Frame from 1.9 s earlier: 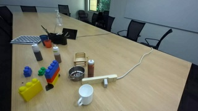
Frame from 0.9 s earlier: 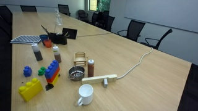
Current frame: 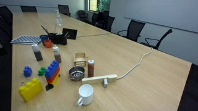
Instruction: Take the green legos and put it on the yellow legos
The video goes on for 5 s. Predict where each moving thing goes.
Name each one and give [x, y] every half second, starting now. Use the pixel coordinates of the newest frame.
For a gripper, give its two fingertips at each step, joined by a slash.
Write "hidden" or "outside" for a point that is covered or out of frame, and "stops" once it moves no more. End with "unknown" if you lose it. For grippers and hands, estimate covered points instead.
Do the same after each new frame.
gripper: [5, 54]/outside [11, 48]/outside [24, 51]/[7, 48] [24, 53]/[7, 50] [25, 55]/[8, 52] [35, 58]/[19, 58] [41, 60]/[26, 61] [40, 61]/[25, 61] [41, 68]/[26, 69] [45, 66]/[31, 67] [50, 65]/[37, 66]

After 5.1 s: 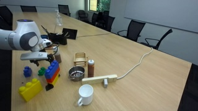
green lego block: [42, 71] [42, 71] [42, 71] [42, 71] [43, 68] [41, 64] [39, 62] [33, 66] [30, 68] [28, 75] [28, 78]
gripper: [51, 65]/[39, 66] [50, 66]/[37, 67] [48, 69]/[36, 70] [46, 71]/[40, 71] [46, 68]/[42, 68] [44, 64]/[40, 64] [43, 62]/[39, 61] [38, 66]/[34, 65] [35, 68]/[31, 66] [33, 73]/[29, 72] [33, 78]/[28, 76]

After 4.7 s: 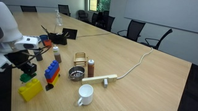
green lego block: [28, 77] [28, 78] [29, 80] [29, 80] [29, 80] [29, 79] [29, 78] [29, 78] [30, 79] [30, 80] [29, 81]
gripper: [33, 76]/[29, 74] [33, 78]/[28, 77] [34, 79]/[29, 77] [34, 78]/[30, 77] [34, 78]/[30, 77] [35, 78]/[31, 76] [34, 77]/[30, 75] [35, 77]/[31, 75] [35, 77]/[31, 76] [35, 78]/[30, 77] [33, 80]/[29, 79]

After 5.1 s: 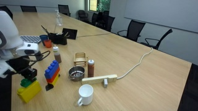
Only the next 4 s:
green lego block: [28, 82] [31, 82] [33, 82] stops
gripper: [33, 80]/[29, 79] [36, 81]/[31, 80] [38, 81]/[34, 79] [38, 85]/[29, 82] [44, 77]/[32, 73] [44, 77]/[32, 73] [44, 74]/[33, 69] [42, 68]/[32, 63] [37, 66]/[26, 61]

